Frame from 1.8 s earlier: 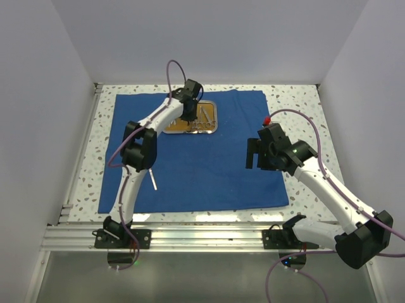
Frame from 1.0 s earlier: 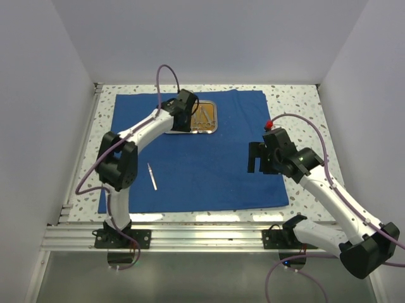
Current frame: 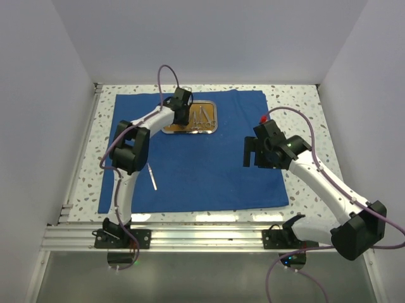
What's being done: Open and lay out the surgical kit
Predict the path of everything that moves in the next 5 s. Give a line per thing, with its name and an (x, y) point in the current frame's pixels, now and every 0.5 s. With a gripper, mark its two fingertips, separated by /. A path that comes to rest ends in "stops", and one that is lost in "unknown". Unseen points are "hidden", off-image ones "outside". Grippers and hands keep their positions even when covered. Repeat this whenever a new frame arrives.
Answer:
long ring-handled forceps: (194, 120) (196, 120) (197, 120) (199, 120) (200, 118) (199, 119) (193, 122) (184, 159) (192, 183) (204, 185) (204, 185)
flat steel scalpel handle: hidden hidden hidden hidden hidden hidden hidden (181, 174) (190, 181) (202, 179) (202, 179)
robot's left gripper: (180, 123)/(185, 124) (184, 124)/(192, 126) (191, 118)/(199, 119) (193, 126)/(199, 126) (199, 122)/(199, 122) (198, 121)/(198, 121) (191, 110)/(191, 110) (184, 161)/(184, 161) (196, 178)/(196, 178) (190, 180)/(211, 176) (190, 171)/(204, 169)
robot's right gripper: (246, 164)/(270, 165) (245, 162)/(269, 164) (247, 163)/(270, 165) (248, 164)/(271, 165) (249, 165)/(273, 164) (251, 164)/(274, 162) (252, 166)/(275, 165) (253, 172)/(276, 172) stops

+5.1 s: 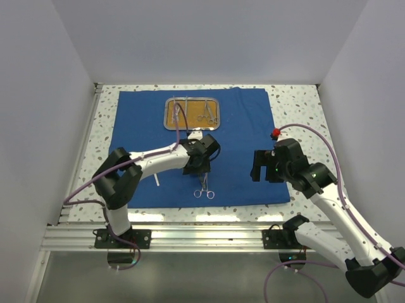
flat steel scalpel handle: (201, 179) (197, 178) (192, 173) (175, 170) (155, 177) (150, 181) stops
robot's left gripper: (190, 172)/(203, 171) (195, 174)/(196, 174) (192, 170)/(193, 170) (178, 161)/(178, 161) (149, 172)/(150, 172) (143, 160)/(162, 158) (165, 111)/(179, 110) (170, 109)/(182, 107) (176, 108)/(176, 108) (168, 101)/(185, 98) (172, 107)/(185, 106)
robot's right gripper: (251, 174)/(274, 173) (252, 175)/(275, 174) (251, 174)/(274, 173) (252, 174)/(275, 173) (252, 173)/(275, 172) (252, 172)/(275, 173) (254, 170)/(278, 171) (252, 162)/(276, 164) (249, 159)/(273, 160) (247, 158)/(271, 160) (250, 164)/(273, 166)

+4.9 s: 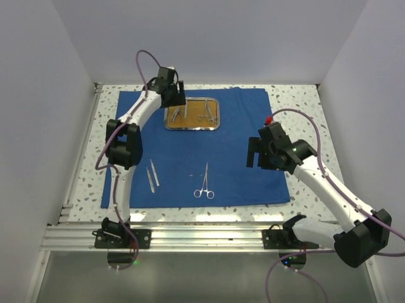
long thin steel tweezers: (178, 109) hidden hidden hidden hidden hidden hidden hidden hidden (243, 186) (243, 186)
robot's left gripper: (170, 106)/(184, 104) (179, 114)/(187, 113) (181, 117)/(184, 116) (181, 115)/(181, 115) (188, 113)/(188, 113) (221, 126)/(221, 126) (242, 173)/(242, 173) (241, 193)/(243, 193) (242, 175)/(260, 181) (190, 109)/(208, 112) (193, 110)/(207, 113)
robot's right gripper: (249, 163)/(273, 166) (250, 165)/(274, 167) (250, 165)/(273, 167) (250, 166)/(273, 167) (249, 164)/(272, 165) (255, 163)/(279, 164) (263, 164)/(288, 166) (272, 173)/(297, 176) (263, 135)/(289, 139) (229, 101)/(253, 103) (233, 112)/(257, 113)

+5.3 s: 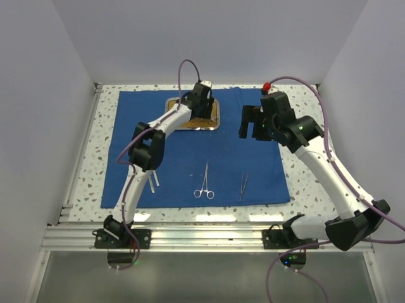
small ring-handled clamp: (204, 112) hidden (201, 114) (199, 115) (193, 122) (194, 136) (198, 140) (198, 138) (198, 138) (198, 139) (195, 134)
robot's left gripper: (194, 112)/(207, 115) (198, 111)/(210, 113) (204, 112)/(205, 112) (203, 113)/(203, 113) (196, 117)/(196, 117) (196, 151)/(196, 151) (196, 136)/(201, 137) (201, 127)/(210, 129) (202, 133)/(208, 135) (203, 134)/(203, 134) (198, 133)/(198, 133)
robot's right gripper: (240, 132)/(264, 133) (238, 135)/(262, 136) (237, 136)/(261, 137) (237, 141)/(260, 141) (237, 137)/(260, 138) (232, 132)/(254, 133) (234, 137)/(256, 138) (243, 141)/(266, 143) (241, 142)/(265, 143) (239, 141)/(262, 143) (236, 140)/(259, 141)

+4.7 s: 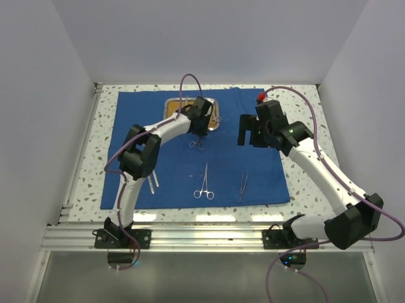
small ring-handled clamp: (199, 140) (193, 130) (194, 171) (193, 182) (197, 187) stops
steel surgical scissors: (214, 115) (214, 115) (214, 115) (214, 115) (214, 115) (214, 115) (214, 115) (215, 115) (216, 115) (219, 117) (223, 118)
robot's left gripper: (202, 134)/(202, 134) (197, 123)/(197, 123) (197, 162)/(197, 162) (196, 174)/(201, 174) (189, 148)/(209, 147) (168, 133)/(188, 131) (150, 131)/(170, 128) (145, 134)/(164, 131) (146, 135)/(165, 132) stops
robot's right gripper: (239, 140)/(262, 142) (237, 139)/(259, 141) (242, 145)/(264, 146) (242, 148)/(264, 150) (225, 121)/(247, 122) (203, 104)/(223, 105) (206, 115)/(223, 116) (212, 119)/(220, 119) (219, 119)/(219, 119) (222, 121)/(222, 121) (222, 118)/(224, 118)

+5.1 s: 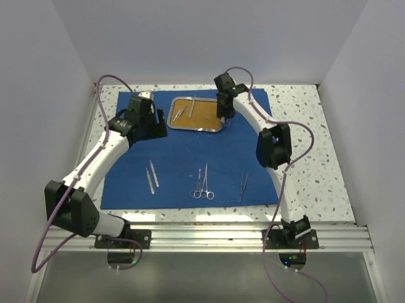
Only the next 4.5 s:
steel surgical scissors: (223, 118) (226, 121) (228, 121) (227, 126) (225, 132) (225, 134) (224, 133) (222, 131) (220, 128) (220, 126)
robot's left gripper: (149, 135)/(166, 133) (150, 136)/(166, 133) (151, 137)/(166, 134) (152, 140)/(167, 138) (154, 140)/(169, 138) (155, 136)/(169, 135) (155, 138)/(169, 136) (152, 142)/(166, 141) (153, 143)/(167, 142) (153, 146)/(167, 146)
robot's right gripper: (221, 118)/(226, 118) (227, 129)/(236, 129) (227, 121)/(235, 122) (227, 117)/(237, 116) (225, 122)/(239, 121) (228, 120)/(241, 120) (225, 136)/(238, 136) (224, 130)/(235, 131) (228, 126)/(229, 126) (229, 124)/(229, 124)

